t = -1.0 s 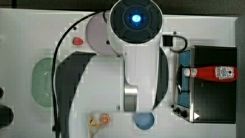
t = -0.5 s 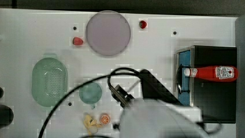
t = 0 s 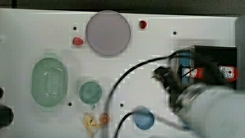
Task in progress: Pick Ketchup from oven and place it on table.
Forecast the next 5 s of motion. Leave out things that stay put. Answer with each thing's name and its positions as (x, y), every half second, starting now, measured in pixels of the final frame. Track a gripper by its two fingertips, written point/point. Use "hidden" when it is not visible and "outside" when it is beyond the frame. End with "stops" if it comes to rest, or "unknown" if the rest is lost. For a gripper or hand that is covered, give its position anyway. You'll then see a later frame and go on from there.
red ketchup bottle: (213, 74) (213, 74) (212, 73) (212, 73) (212, 72) (213, 71) (213, 67) (185, 38) (134, 55) (118, 75) (127, 83)
gripper: (179, 103)/(162, 76) (209, 100)/(203, 77) (226, 90)/(222, 68) (222, 79)/(222, 59) (221, 82)/(221, 64) (224, 80)/(224, 66) (221, 79)/(219, 63) (203, 50)/(197, 31) (134, 52)/(122, 38) (121, 76)/(111, 66) (135, 81)/(127, 72)

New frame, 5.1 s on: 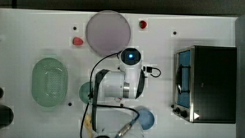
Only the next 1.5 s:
gripper: (135, 84)/(126, 74) (134, 85)/(123, 74) (135, 66)/(121, 51) (173, 68)/(149, 39)

